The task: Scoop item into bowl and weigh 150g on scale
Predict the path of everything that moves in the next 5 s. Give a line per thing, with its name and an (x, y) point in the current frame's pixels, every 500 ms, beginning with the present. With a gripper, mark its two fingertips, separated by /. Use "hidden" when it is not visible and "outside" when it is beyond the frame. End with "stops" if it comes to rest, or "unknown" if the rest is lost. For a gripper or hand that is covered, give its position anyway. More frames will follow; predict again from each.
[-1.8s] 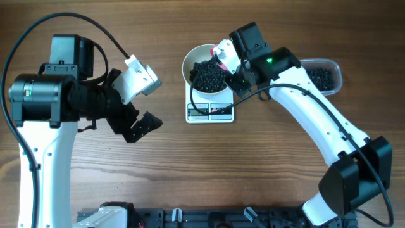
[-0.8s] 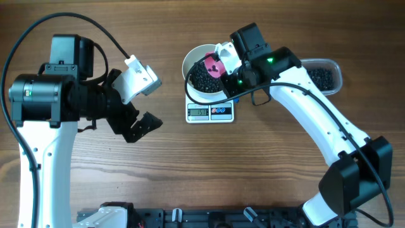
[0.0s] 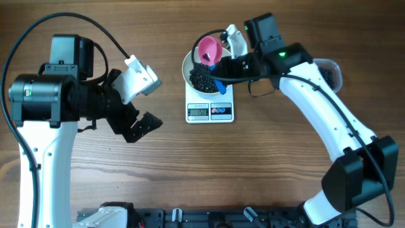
pink scoop with blue handle: (213, 62) (254, 58) (302, 68) (320, 78) (319, 80) (331, 71) (340, 82) (328, 98) (306, 105) (285, 112) (276, 116)
robot's right gripper: (213, 74)/(213, 74) (248, 63)/(249, 63) (305, 83)/(305, 83) (318, 86)/(318, 86) (325, 88)/(326, 88) (325, 82)/(326, 82) (332, 94)/(333, 94) (297, 111)/(298, 112) (270, 116)/(271, 116) (269, 121)/(269, 122) (267, 125)/(269, 127)

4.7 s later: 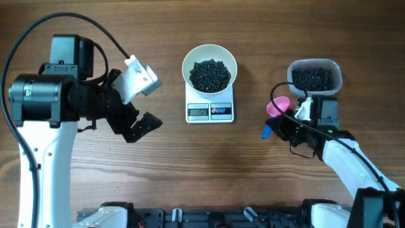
robot's right gripper: (268, 123)/(268, 123) (266, 124)/(270, 128) (264, 124)/(278, 141) (274, 115)/(293, 134) (302, 92)/(320, 98) (302, 104)/(302, 127) (289, 111)/(321, 103) (288, 125)/(328, 108) (285, 126)/(326, 110) (283, 122)/(321, 108) (283, 119)/(320, 109)

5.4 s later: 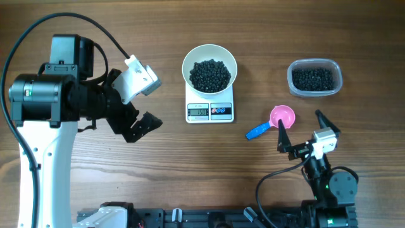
robot's left gripper: (141, 93)/(161, 124) (141, 93)/(161, 124) (141, 93)/(161, 124) (141, 93)/(161, 124) (141, 93)/(161, 124) (139, 85)/(161, 116) (120, 93)/(157, 110) (104, 129)/(141, 131) (102, 132)/(137, 132) (105, 123)/(141, 126) (113, 123)/(145, 125)

